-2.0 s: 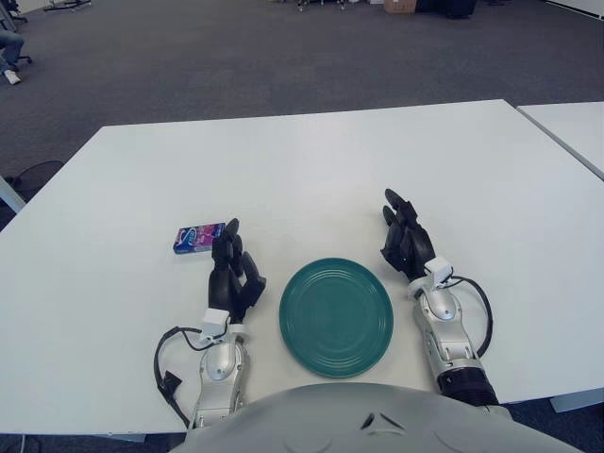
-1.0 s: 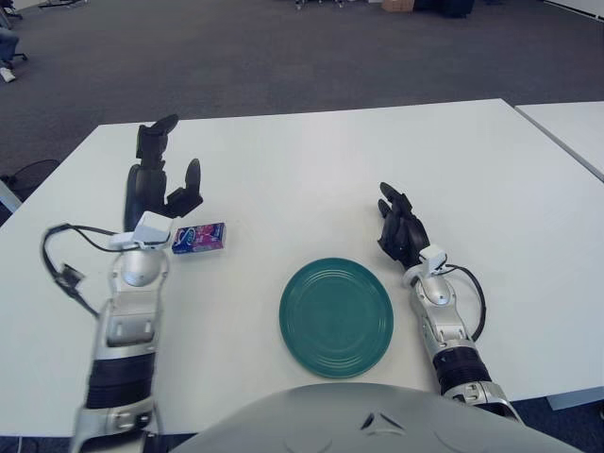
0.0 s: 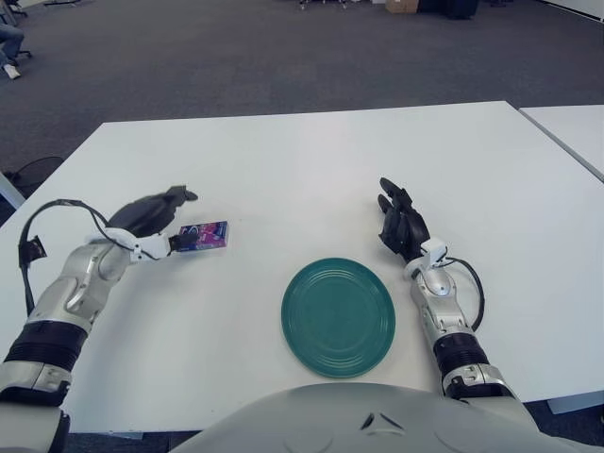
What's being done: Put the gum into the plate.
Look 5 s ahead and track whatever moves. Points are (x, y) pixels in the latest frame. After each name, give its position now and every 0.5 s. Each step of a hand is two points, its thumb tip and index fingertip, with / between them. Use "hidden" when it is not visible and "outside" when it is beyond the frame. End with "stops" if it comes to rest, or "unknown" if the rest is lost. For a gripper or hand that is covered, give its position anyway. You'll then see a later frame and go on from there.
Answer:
pink and blue gum pack: (199, 238) (199, 238) (203, 235) (206, 227) (203, 218) (203, 215) (204, 214) (205, 212) (239, 175) (287, 187) (319, 240)
left robot hand: (197, 236)/(196, 197) (202, 257)/(202, 218) (212, 250)/(210, 214) (219, 241)/(213, 208) (216, 231)/(212, 205) (213, 228)/(215, 203) (210, 228)/(219, 202) (208, 227)/(223, 200) (238, 192)/(260, 160) (278, 203)/(309, 174) (303, 251)/(342, 232)

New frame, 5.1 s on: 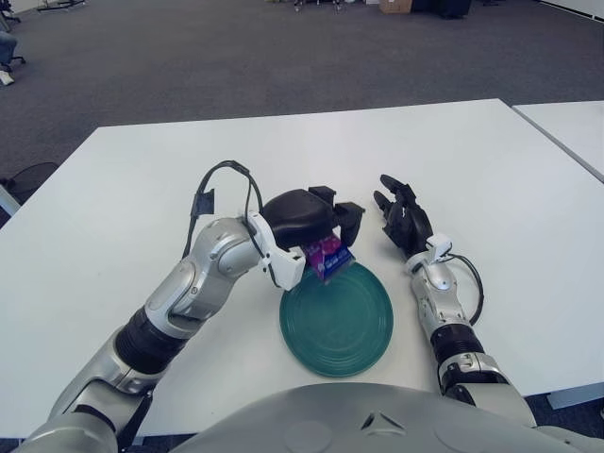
pink and blue gum pack: (324, 251) (326, 289) (330, 302) (345, 309) (351, 308) (349, 303) stops
green plate: (337, 318) (337, 318) (337, 318) (337, 318) (337, 311) (336, 303) stops
left robot hand: (307, 261)/(347, 243) (310, 294)/(347, 282) (313, 307)/(350, 295) (329, 320)/(367, 298) (343, 329)/(382, 296) (333, 319)/(381, 274) (310, 273)/(345, 204) (272, 199)/(267, 157) (236, 226)/(214, 201) (226, 255)/(207, 233) (231, 245)/(222, 229)
right robot hand: (375, 192)/(381, 176) (378, 189)/(386, 173) (378, 193)/(383, 177) (378, 195)/(381, 178) (378, 195)/(381, 178) (381, 191)/(389, 175) (373, 191)/(381, 175) (371, 193)/(378, 176) (371, 194)/(375, 177) (369, 194)/(371, 179) (368, 194)/(368, 179)

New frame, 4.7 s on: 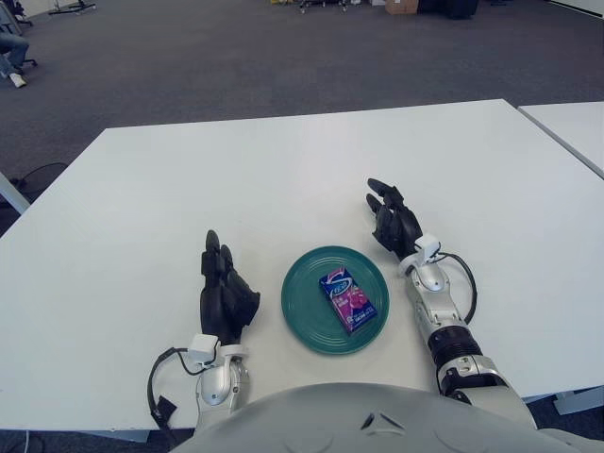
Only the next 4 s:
left robot hand: (226, 246)/(211, 231) (234, 245)/(228, 227) (249, 235)/(246, 222) (250, 231)/(246, 219) (246, 233)/(243, 220) (238, 234)/(237, 217) (243, 226)/(238, 183) (252, 236)/(245, 193) (249, 226)/(244, 187)
right robot hand: (368, 194)/(369, 179) (369, 194)/(368, 179) (367, 193)/(366, 178) (380, 190)/(382, 174) (394, 189)/(395, 173) (396, 191)/(398, 176) (414, 195)/(418, 178) stops

